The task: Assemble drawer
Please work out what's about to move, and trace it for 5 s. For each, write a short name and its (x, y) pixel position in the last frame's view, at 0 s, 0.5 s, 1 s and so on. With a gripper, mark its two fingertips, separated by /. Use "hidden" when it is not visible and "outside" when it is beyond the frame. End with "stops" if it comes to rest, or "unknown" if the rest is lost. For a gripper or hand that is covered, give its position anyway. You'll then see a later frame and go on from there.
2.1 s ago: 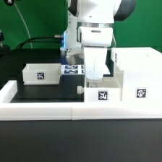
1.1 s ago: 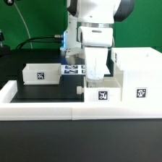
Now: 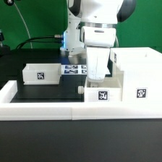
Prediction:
white drawer with knob: (102, 92) (101, 92) (100, 92) (100, 93) (102, 93) (106, 93) stops
gripper: (93, 89)/(93, 89) (91, 89)/(91, 89) (92, 89)/(92, 89) (90, 89)/(90, 89) (90, 89)/(90, 89) (93, 89)/(93, 89) (95, 89)/(94, 89) (97, 84)/(95, 79) (81, 76)/(79, 69) (60, 85)/(59, 76) (67, 93)/(66, 83)

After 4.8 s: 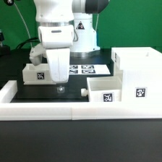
white drawer with knob: (106, 93) (106, 93) (115, 93) (119, 93) (121, 93) (130, 93) (132, 93) stops
gripper: (59, 90)/(58, 81) (78, 94)/(76, 84) (93, 93)/(91, 82) (89, 93)/(88, 82) (89, 93)/(89, 82) (99, 94)/(99, 82) (100, 93)/(101, 82) (71, 87)/(76, 77) (47, 75)/(56, 67) (43, 74)/(57, 67) (38, 68)/(59, 65)

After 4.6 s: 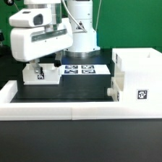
gripper: (39, 73)/(55, 67) (40, 68)/(61, 65) (38, 65)/(61, 64) (39, 66)/(61, 64) (41, 67)/(62, 64) (45, 69)/(66, 68) (46, 76)/(67, 75) (48, 77)/(65, 76) (56, 76)/(58, 76) (56, 76)/(57, 76) (55, 73)/(57, 73)

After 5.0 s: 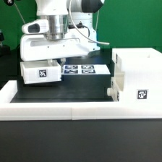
white drawer with knob: (41, 72) (42, 69) (50, 69) (62, 71) (72, 71) (72, 72) (85, 72) (89, 74) (93, 75) (99, 75) (102, 74)
gripper: (55, 73)/(57, 73) (57, 69)/(58, 69) (60, 69)/(61, 68) (60, 70)/(61, 70) (69, 69)/(70, 69) (71, 70)/(71, 70) (81, 70)/(81, 69) (88, 72)/(88, 72) (87, 73)/(87, 73) (91, 72)/(91, 72) (95, 72)/(95, 72)

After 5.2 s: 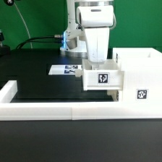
white drawer with knob: (102, 74) (102, 75) (103, 77) (103, 77) (101, 76) (103, 75) (109, 75) (110, 75) stops
gripper: (95, 73)/(95, 72) (95, 73)/(95, 73) (96, 75)/(96, 74) (99, 75)/(99, 75) (95, 74)/(95, 73) (96, 74)/(96, 73) (104, 74)/(104, 73) (104, 74)/(104, 71) (99, 60)/(97, 54) (71, 57)/(71, 52) (66, 79)/(67, 70)

